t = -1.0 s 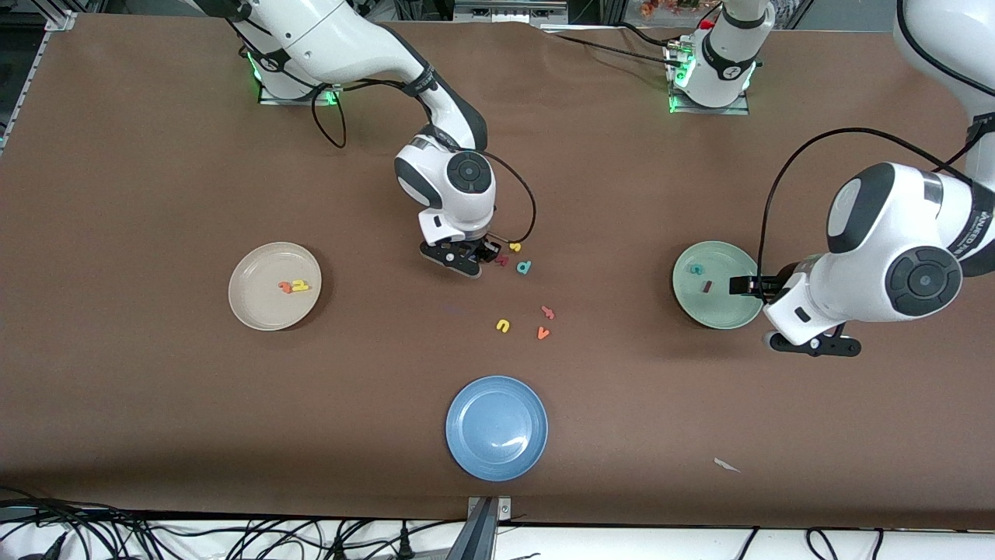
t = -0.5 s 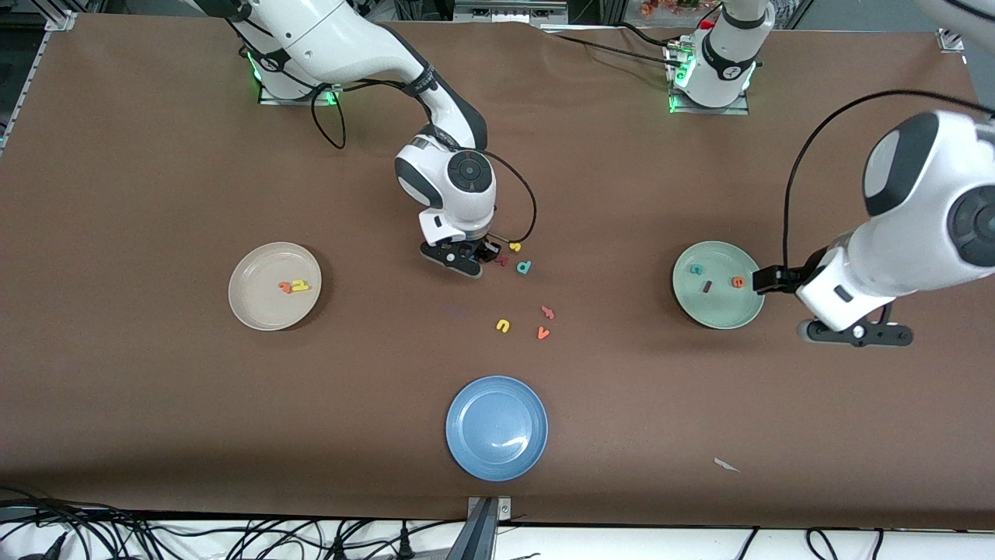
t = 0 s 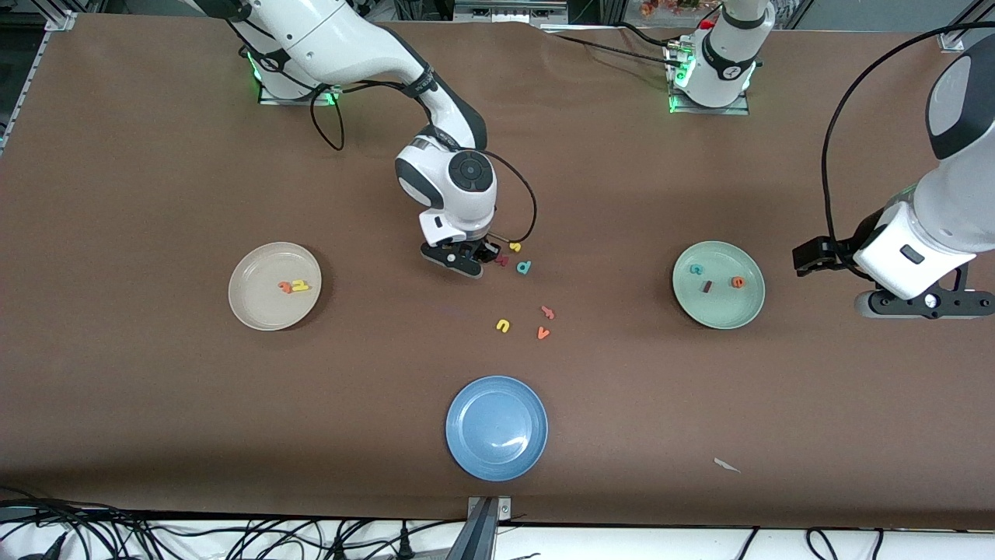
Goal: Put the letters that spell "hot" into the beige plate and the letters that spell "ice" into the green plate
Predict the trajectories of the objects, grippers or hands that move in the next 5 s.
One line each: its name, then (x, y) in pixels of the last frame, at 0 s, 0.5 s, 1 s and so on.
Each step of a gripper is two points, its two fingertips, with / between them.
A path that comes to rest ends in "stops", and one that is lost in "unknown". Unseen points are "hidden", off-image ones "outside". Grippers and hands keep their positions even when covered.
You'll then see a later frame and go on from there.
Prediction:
robot's left gripper: (800, 269)/(864, 269) (782, 268)/(841, 266) (793, 263)/(853, 261) (796, 250)/(857, 249) (798, 252)/(859, 250) (791, 253)/(851, 252) (787, 252)/(847, 252) stops
robot's right gripper: (459, 254)/(475, 261) (462, 256)/(473, 261) (462, 258)/(472, 262) (441, 269)/(452, 273) (356, 270)/(369, 273) (254, 251)/(269, 252) (230, 263)/(244, 263) (219, 270)/(247, 269) (206, 273)/(238, 272) (184, 255)/(220, 252) (76, 220)/(123, 213)

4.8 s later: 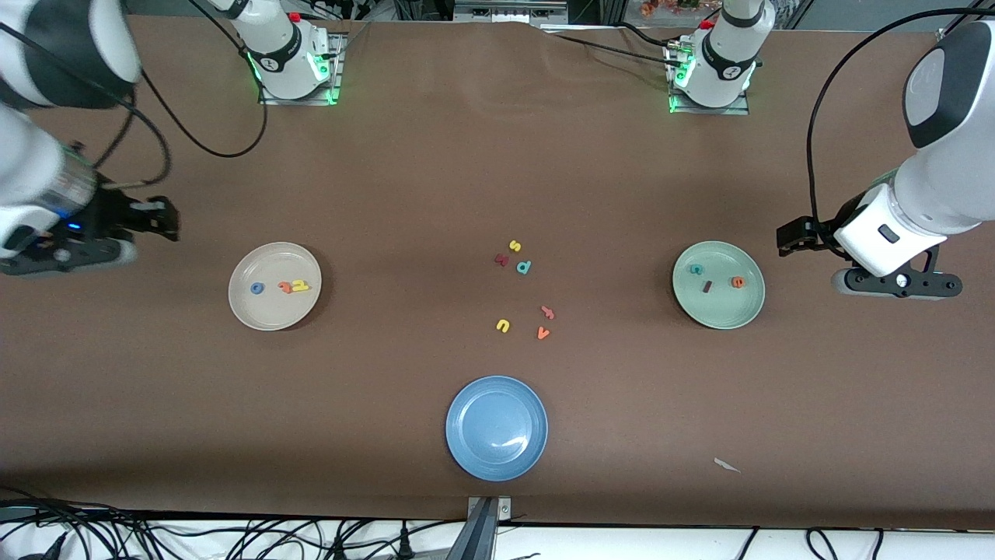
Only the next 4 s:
robot's right gripper: (133, 241)/(173, 235) (64, 210)/(122, 202) (73, 197)/(136, 185) (66, 190)/(128, 180) (67, 190)/(129, 180) (66, 191)/(128, 181) stops

